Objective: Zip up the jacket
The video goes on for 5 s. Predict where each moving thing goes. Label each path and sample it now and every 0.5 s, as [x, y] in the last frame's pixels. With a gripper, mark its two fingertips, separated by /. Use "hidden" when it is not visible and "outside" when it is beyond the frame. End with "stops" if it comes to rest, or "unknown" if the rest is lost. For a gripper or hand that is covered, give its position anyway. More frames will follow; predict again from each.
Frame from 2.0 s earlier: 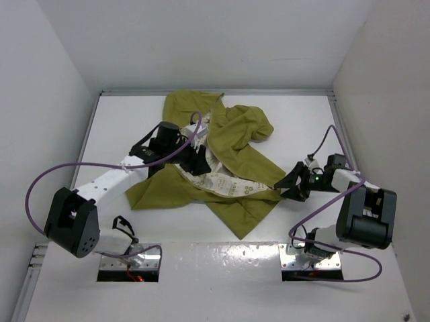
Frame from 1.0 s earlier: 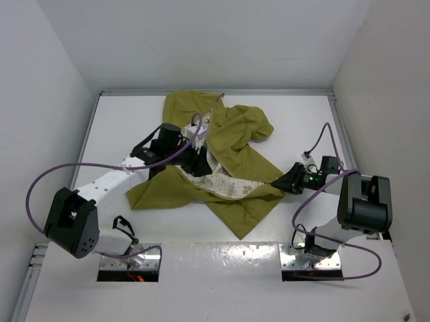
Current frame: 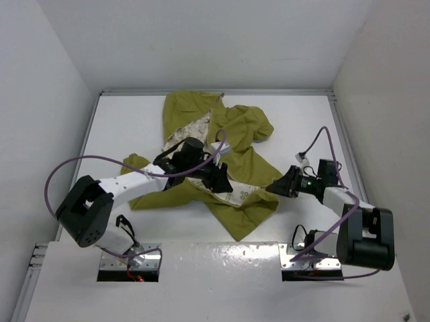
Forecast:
robot's left gripper: [227, 183]/[233, 190] [236, 190]/[240, 199] [236, 192]/[240, 201] [233, 189]/[238, 197] [233, 188]/[239, 197] [247, 189]/[254, 200] [258, 193]/[261, 199] [261, 202]/[261, 203] [257, 210]/[257, 210] stops
robot's right gripper: [266, 188]/[267, 189] [265, 206]/[269, 209] [267, 199]/[269, 200] [267, 192]/[269, 195] [270, 189]/[270, 189] [268, 194]/[268, 194] [268, 194]/[268, 194] [267, 194]/[268, 194] [267, 191]/[267, 194] [266, 198]/[266, 199] [266, 196]/[266, 197]

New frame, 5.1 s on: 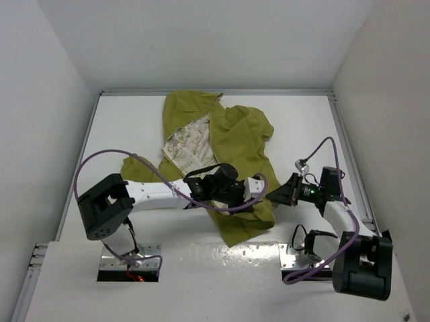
robot's left gripper: [253, 210]/[253, 210] [253, 208]/[253, 208] [252, 203]/[253, 210] [240, 174]/[244, 181] [245, 187]/[246, 190] [247, 189]/[248, 189] [249, 187]/[250, 186] [254, 187]/[255, 183] [256, 188]/[257, 185] [258, 188]/[258, 186] [258, 184]/[259, 181]
robot's right gripper: [266, 195]/[266, 196] [264, 199]/[264, 200] [264, 201]/[264, 201] [263, 196]/[263, 196] [258, 192]/[258, 191] [257, 190]/[257, 190] stops

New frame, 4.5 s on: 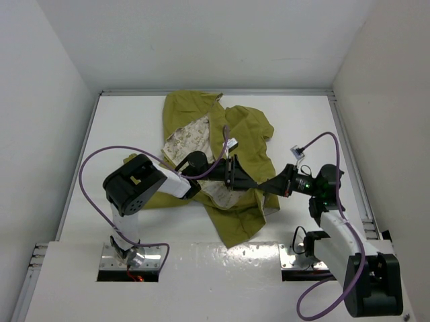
robot's left gripper: [258, 187]/[258, 185] [258, 184]/[259, 181] [258, 183]/[259, 180] [259, 183]/[259, 181] [258, 184]/[259, 182] [257, 182]/[257, 182] [231, 166]/[232, 166] [211, 153]/[212, 153] [213, 156]/[213, 156] [224, 166]/[225, 166] [226, 167]/[227, 167]
robot's right gripper: [258, 185]/[258, 185] [258, 187]/[258, 187] [259, 184]/[259, 184] [259, 183]/[259, 183] [257, 185]/[257, 185] [257, 185]/[257, 185] [264, 181]/[264, 181] [284, 175]/[284, 175] [273, 169]/[282, 161] [241, 183]/[249, 161] [230, 178]/[238, 155]

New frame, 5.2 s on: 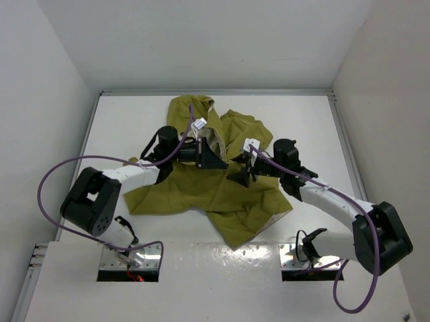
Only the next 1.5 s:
robot's left gripper: [227, 166]/[227, 166] [230, 165]/[230, 165] [216, 148]/[217, 148] [205, 131]/[205, 131]
robot's right gripper: [228, 175]/[232, 161] [237, 178]/[237, 178] [250, 198]/[250, 197] [255, 194]/[255, 194]

